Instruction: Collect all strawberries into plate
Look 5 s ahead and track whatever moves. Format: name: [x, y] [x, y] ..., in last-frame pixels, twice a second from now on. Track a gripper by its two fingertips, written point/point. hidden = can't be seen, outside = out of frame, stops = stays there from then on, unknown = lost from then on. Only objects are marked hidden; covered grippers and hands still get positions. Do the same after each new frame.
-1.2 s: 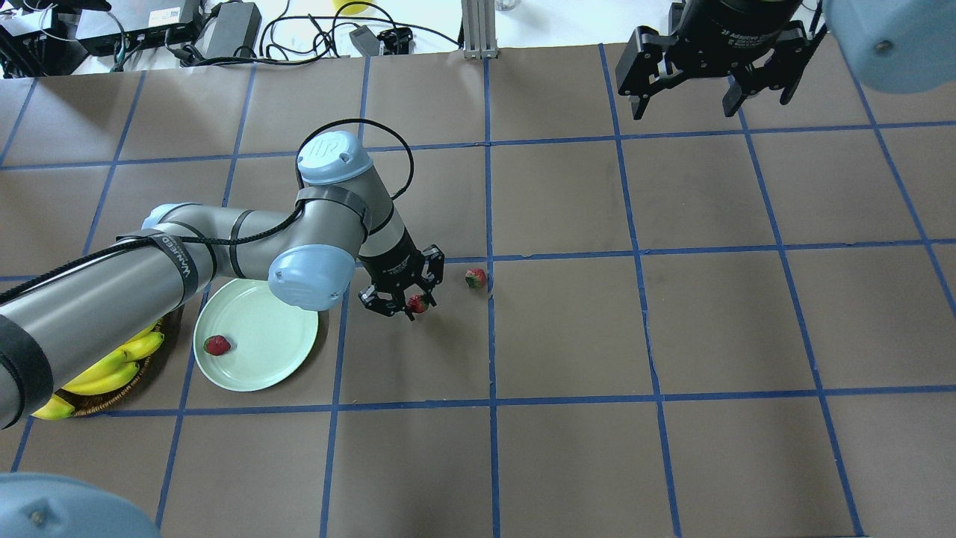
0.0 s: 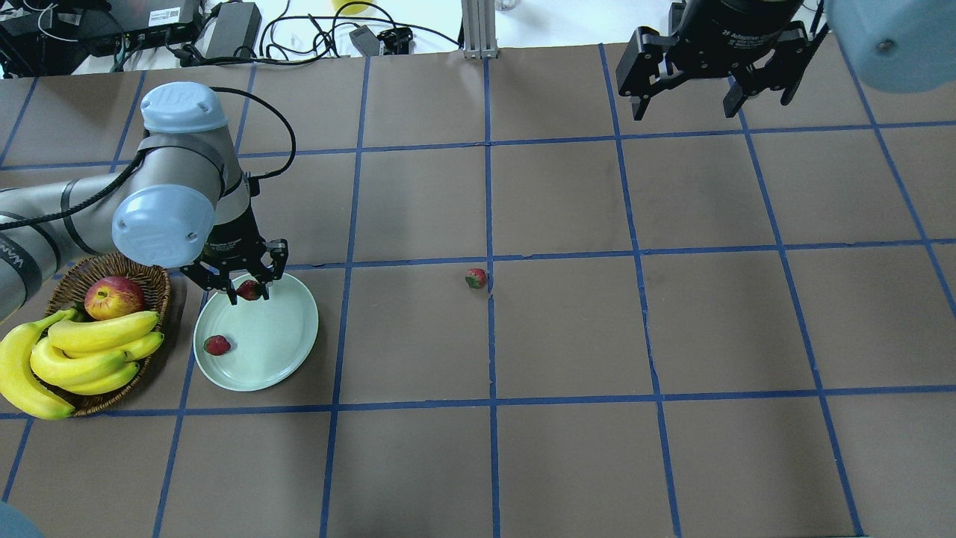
red strawberry: [249, 290] [266, 303] [282, 316] [294, 326] stops
red strawberry: [475, 278] [475, 278] [475, 278] [475, 278] [475, 278] [475, 278] [464, 269] [446, 257] [392, 258] [311, 272] [268, 301]
robot's left gripper: [235, 302]/[265, 297] [237, 305]/[296, 292] [325, 297]/[377, 270] [401, 292]/[441, 254] [441, 296]/[471, 254] [453, 302]/[480, 259] [465, 287]/[475, 272] [438, 266]/[452, 253] [362, 264]/[381, 257] [296, 276]/[316, 274] [244, 300]/[266, 298]

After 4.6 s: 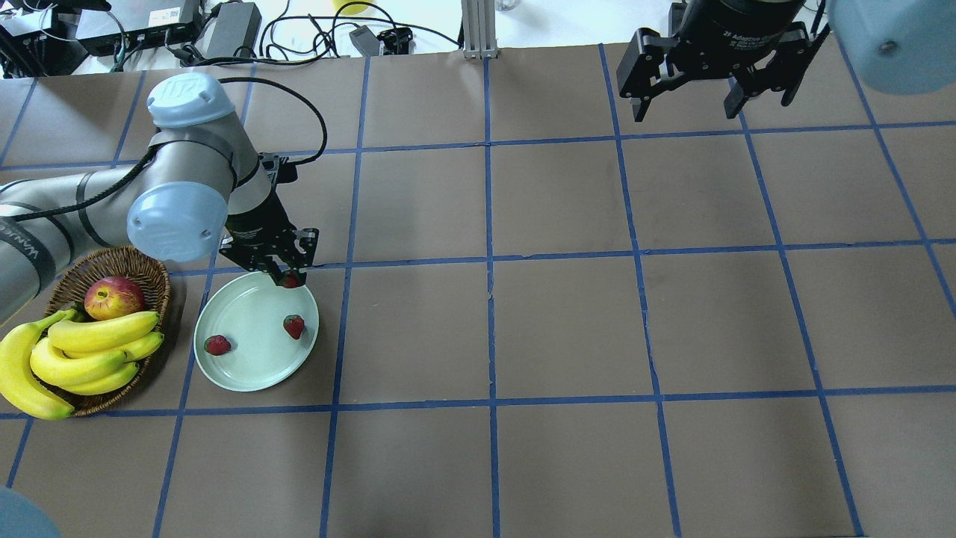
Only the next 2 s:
red strawberry: [291, 278] [263, 305] [245, 319] [236, 326] [236, 326]
robot's left gripper: [284, 281]/[304, 279] [239, 302]/[266, 300] [227, 272]/[283, 270] [241, 193]/[308, 192] [215, 178]/[290, 177]

